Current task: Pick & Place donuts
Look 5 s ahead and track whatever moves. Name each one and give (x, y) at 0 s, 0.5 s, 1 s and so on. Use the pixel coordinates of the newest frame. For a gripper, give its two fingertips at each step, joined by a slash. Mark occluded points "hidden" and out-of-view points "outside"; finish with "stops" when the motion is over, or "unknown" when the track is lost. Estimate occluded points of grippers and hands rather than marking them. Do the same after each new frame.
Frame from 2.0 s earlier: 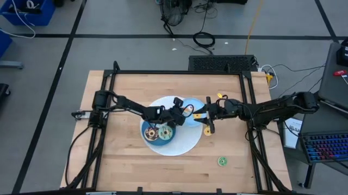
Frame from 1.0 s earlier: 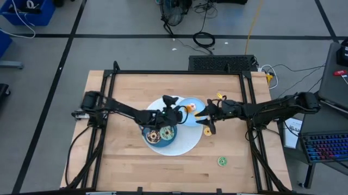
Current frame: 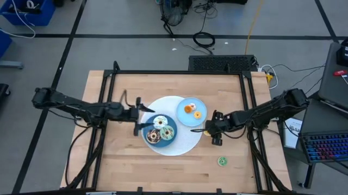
small yellow donut: (208, 131) hidden hidden hidden hidden (190, 120) hidden (188, 119) stops
robot's left gripper: (157, 112)/(156, 123) (148, 107)/(148, 118) stops
robot's right gripper: (209, 133)/(210, 128) (208, 137)/(209, 127) (206, 136)/(206, 127) (205, 135)/(206, 128) (200, 131)/(200, 125) (187, 122)/(187, 116) (187, 121)/(187, 112) (206, 137)/(207, 126) (219, 155)/(222, 144) (221, 167)/(225, 157) (221, 167)/(225, 157)

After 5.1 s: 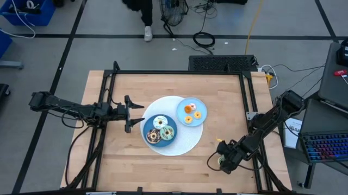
small green donut: (222, 161) (222, 160) (220, 158) (213, 145) (202, 123) hidden hidden hidden hidden hidden (201, 108)
robot's right gripper: (221, 167)/(225, 157) (222, 166)/(225, 157) (220, 160)/(222, 154) (210, 146)/(211, 143) (200, 123)/(201, 120) (196, 105)/(197, 103) (197, 109)/(200, 102) (189, 111)/(192, 104) (184, 114)/(187, 107) (188, 119)/(188, 112) (209, 118)/(207, 109)

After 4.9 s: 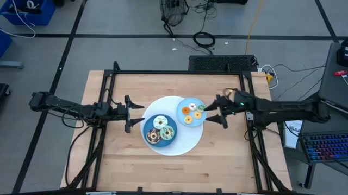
robot's left gripper: (145, 107)/(146, 118) (145, 107)/(146, 117) (144, 105)/(144, 114) (138, 104)/(137, 114) (138, 107)/(137, 116) stops
robot's right gripper: (205, 117)/(204, 109) (218, 118)/(215, 110) (218, 116)/(216, 107) (219, 114)/(218, 105) (217, 112)/(217, 104) stops

